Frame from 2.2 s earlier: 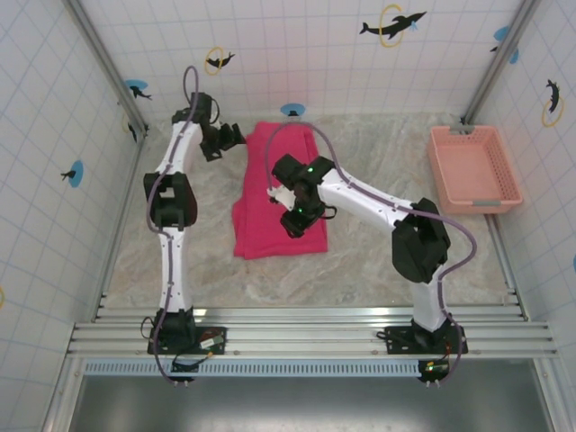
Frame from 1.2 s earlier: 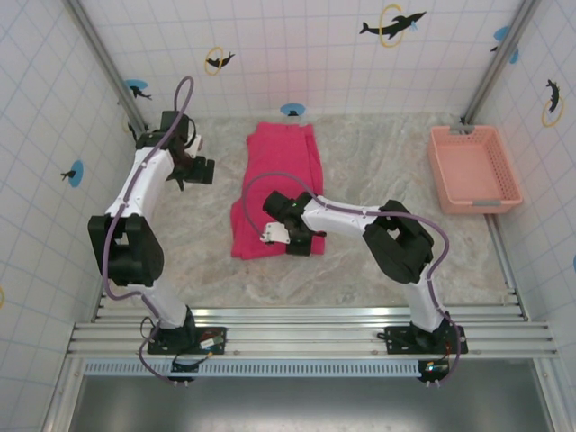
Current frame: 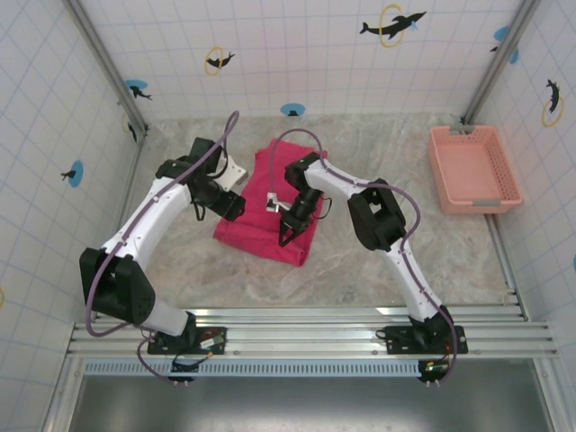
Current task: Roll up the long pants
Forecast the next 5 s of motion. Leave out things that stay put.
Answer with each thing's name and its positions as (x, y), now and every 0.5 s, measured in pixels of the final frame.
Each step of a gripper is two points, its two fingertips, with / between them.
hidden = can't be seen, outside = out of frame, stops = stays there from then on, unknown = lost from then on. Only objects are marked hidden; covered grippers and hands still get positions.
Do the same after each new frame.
magenta long pants: (275, 203) (275, 203) (275, 203) (275, 202) (275, 202) (274, 201) (274, 200) (275, 204) (275, 222) (276, 218) (278, 215)
robot's left gripper: (220, 199)/(242, 212) (228, 216)/(244, 230) (220, 212)/(240, 227) (213, 209)/(233, 222) (214, 209)/(233, 222) (216, 209)/(235, 222) (218, 209)/(236, 222) (212, 206)/(233, 220) (200, 188)/(224, 202) (202, 186)/(225, 201) (225, 202)/(240, 214)
robot's right gripper: (282, 245)/(283, 244) (281, 243)/(283, 243) (280, 244)/(281, 244) (287, 237)/(293, 235) (292, 241)/(297, 228) (286, 260)/(286, 243) (271, 250)/(271, 242) (272, 256)/(272, 252) (267, 250)/(268, 248) (281, 238)/(283, 237) (288, 239)/(289, 239)

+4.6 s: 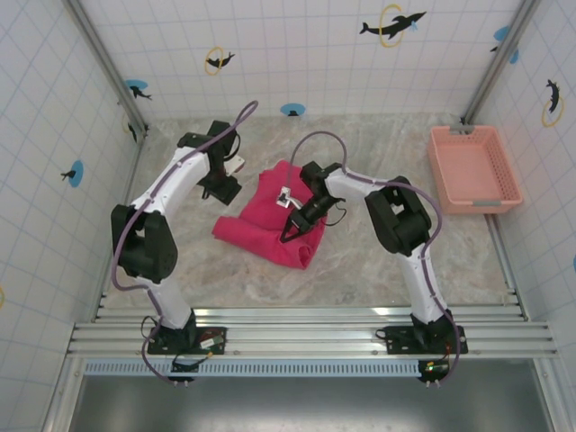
magenta long pants: (276, 217) (279, 215) (280, 214) (280, 214) (280, 214) (278, 211) (274, 207) (269, 217) (267, 238) (272, 228) (275, 225)
robot's left gripper: (206, 185)/(228, 200) (225, 207)/(241, 219) (238, 216)/(254, 226) (243, 217)/(258, 226) (245, 215)/(259, 224) (244, 214)/(259, 223) (241, 212)/(256, 222) (235, 211)/(251, 224) (225, 197)/(244, 211) (221, 195)/(240, 209) (226, 200)/(247, 213)
robot's right gripper: (283, 240)/(284, 240) (288, 239)/(289, 239) (290, 237)/(292, 238) (298, 230)/(306, 229) (296, 259)/(301, 239) (290, 265)/(292, 244) (289, 241)/(289, 235) (281, 246)/(282, 242) (271, 257)/(272, 256) (275, 240)/(276, 240) (283, 233)/(285, 233)

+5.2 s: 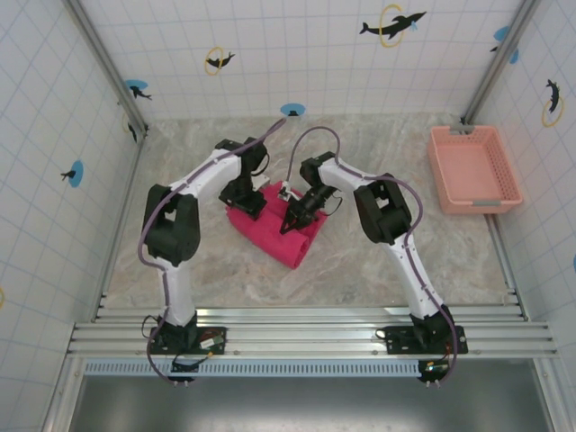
magenta long pants: (277, 224) (278, 222) (276, 221) (275, 215) (270, 207) (260, 225) (271, 218) (276, 215) stops
robot's left gripper: (234, 208)/(254, 219) (238, 210)/(258, 220) (238, 209)/(258, 220) (237, 206)/(256, 217) (234, 198)/(254, 211) (225, 187)/(248, 200) (221, 179)/(245, 192) (240, 186)/(264, 198) (251, 189)/(274, 198) stops
robot's right gripper: (283, 232)/(285, 233) (298, 221)/(308, 216) (283, 268)/(289, 245) (282, 255)/(285, 232) (282, 232)/(283, 226) (268, 249)/(270, 245) (285, 222)/(287, 222) (285, 224)/(287, 225) (289, 220)/(292, 223) (300, 211)/(314, 212) (297, 220)/(315, 222)

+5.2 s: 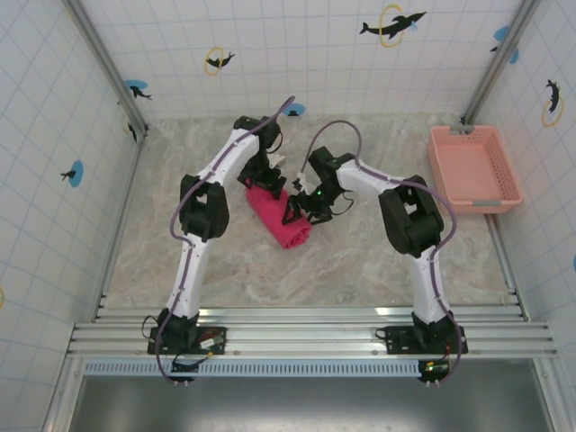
magenta long pants: (279, 216) (278, 217) (273, 218) (273, 199) (300, 162) (351, 125) (450, 100) (486, 106) (480, 128) (486, 149) (459, 162)
robot's left gripper: (254, 191)/(277, 200) (254, 192)/(276, 201) (249, 192)/(272, 200) (211, 158)/(237, 152) (208, 153)/(234, 145) (212, 169)/(237, 161) (212, 180)/(238, 172) (211, 186)/(237, 179) (211, 189)/(237, 182) (212, 192)/(238, 185) (213, 202)/(238, 195)
robot's right gripper: (284, 223)/(305, 225) (275, 226)/(297, 229) (277, 228)/(284, 229) (277, 217)/(284, 217) (302, 189)/(310, 190) (354, 140)/(363, 143) (460, 117)/(470, 122) (480, 133)/(492, 136) (469, 145)/(483, 145) (490, 152)/(504, 151) (448, 177)/(459, 175)

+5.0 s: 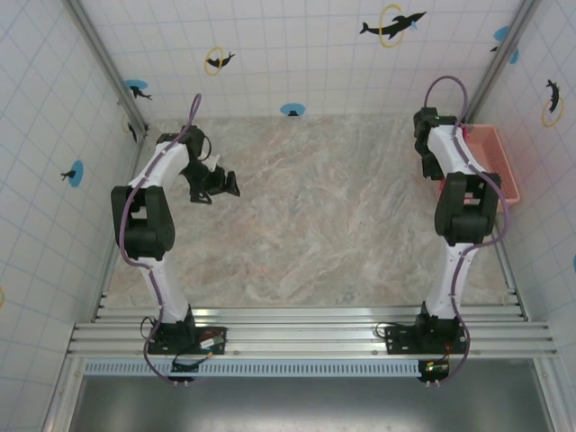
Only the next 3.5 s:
magenta long pants: (459, 162) (464, 173) stops
robot's left gripper: (213, 202)/(238, 195) (213, 202)/(238, 195) (211, 201)/(237, 196) (196, 195)/(225, 194) (184, 201)/(213, 204) (195, 195)/(223, 201) (202, 197)/(230, 207) (201, 195)/(229, 205)
robot's right gripper: (448, 177)/(459, 175) (449, 194)/(459, 197) (448, 187)/(474, 205) (484, 185)/(514, 206) (437, 221)/(472, 238) (415, 209)/(450, 214) (393, 202)/(425, 199) (388, 197)/(420, 194)

